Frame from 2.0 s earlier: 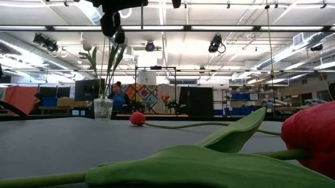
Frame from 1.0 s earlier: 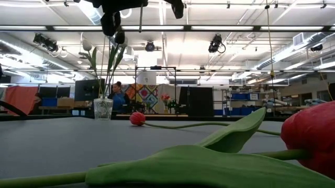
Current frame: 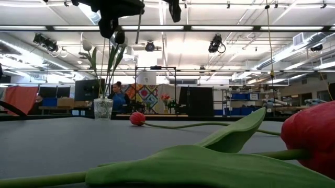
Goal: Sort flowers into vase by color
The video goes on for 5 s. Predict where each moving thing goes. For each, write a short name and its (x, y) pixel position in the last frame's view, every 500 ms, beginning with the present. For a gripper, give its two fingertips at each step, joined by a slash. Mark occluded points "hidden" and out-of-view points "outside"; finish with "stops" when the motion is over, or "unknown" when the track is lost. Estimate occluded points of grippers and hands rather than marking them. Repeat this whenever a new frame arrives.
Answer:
dark purple tulip: (140, 17) (139, 18) (138, 20) (137, 21) (133, 19) (122, 18) (106, 19) (92, 23) (88, 25) (93, 30) (103, 38)
robot's left gripper: (144, 12)/(145, 8) (135, 10)/(135, 1) (126, 3)/outside (122, 1)/outside (115, 2)/outside (104, 4)/outside (84, 20)/(83, 12) (80, 26)/(80, 20) (77, 32)/(76, 26) (75, 35)/(75, 29) (74, 36)/(74, 31)
robot's right gripper: outside outside outside outside outside outside (103, 0)/(103, 0) (92, 5)/(92, 5) (84, 19)/(84, 19) (97, 39)/(97, 39) (101, 43)/(101, 43)

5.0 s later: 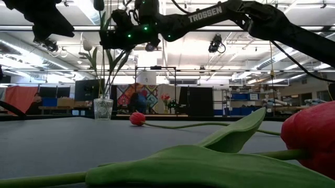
dark purple tulip: (103, 38) (105, 39) (105, 42) (106, 50) (106, 58) (106, 61) (106, 58) (102, 57) (94, 60) stops
robot's left gripper: (74, 36)/(74, 31) (74, 36)/(74, 31) (74, 36)/(74, 31) (74, 36)/(74, 31) (74, 36)/(74, 31) (73, 37)/(74, 31) (73, 39)/(73, 33) (73, 39)/(74, 34) (70, 42)/(71, 37) (66, 51)/(66, 48) (72, 46)/(73, 42)
robot's right gripper: (101, 43)/(101, 43) (104, 46)/(104, 46) (102, 50)/(102, 50) (102, 57)/(103, 57) (103, 60)/(106, 61) (104, 66)/(107, 68) (106, 56)/(112, 58) (111, 58)/(121, 62) (120, 57)/(130, 61) (121, 65)/(130, 72) (104, 66)/(111, 78)

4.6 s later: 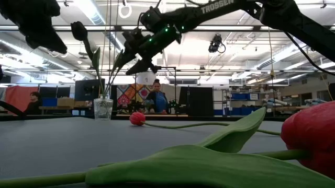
dark purple tulip: (93, 61) (95, 59) (97, 57) (99, 57) (101, 60) (104, 63) stops
robot's left gripper: (66, 53)/(66, 50) (72, 46)/(74, 42) (72, 46)/(74, 41) (72, 46)/(74, 41) (73, 46)/(74, 41) (73, 46)/(75, 41) (75, 44)/(77, 40) (92, 41)/(94, 37) (117, 44)/(120, 39) (145, 47)/(149, 40) (152, 30)/(155, 20)
robot's right gripper: (117, 66)/(125, 74) (101, 71)/(107, 82) (88, 68)/(91, 80) (101, 58)/(103, 69) (99, 61)/(100, 72) (98, 63)/(100, 74) (111, 69)/(117, 79) (141, 57)/(148, 65) (172, 45)/(180, 53) (242, 64)/(250, 73) outside/(334, 98)

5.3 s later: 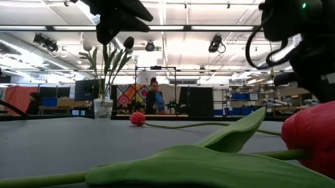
red tulip with wavy stem: (195, 125) (182, 125) (169, 124) (165, 124) stops
tulip with long green stem: hidden hidden (309, 120) (288, 69) (189, 25) (163, 22) (158, 25) (142, 28) (137, 24) (137, 21) (136, 21)
robot's left gripper: (149, 30)/(152, 20) (137, 40)/(140, 30) (128, 49)/(130, 41) (130, 45)/(129, 39) (149, 20)/(146, 19) (163, 19)/(161, 21) (165, 23)/(164, 24) (151, 25)/(151, 25) outside outside outside
robot's right gripper: outside outside outside (286, 69)/(286, 72) (185, 22)/(187, 24) outside/(172, 0) outside outside/(161, 5) outside outside outside

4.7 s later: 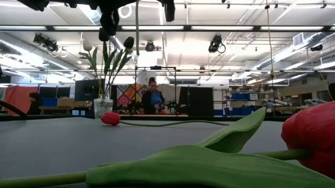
robot's left gripper: outside outside (144, 2)/(144, 1) (144, 1)/outside outside outside outside outside outside outside outside

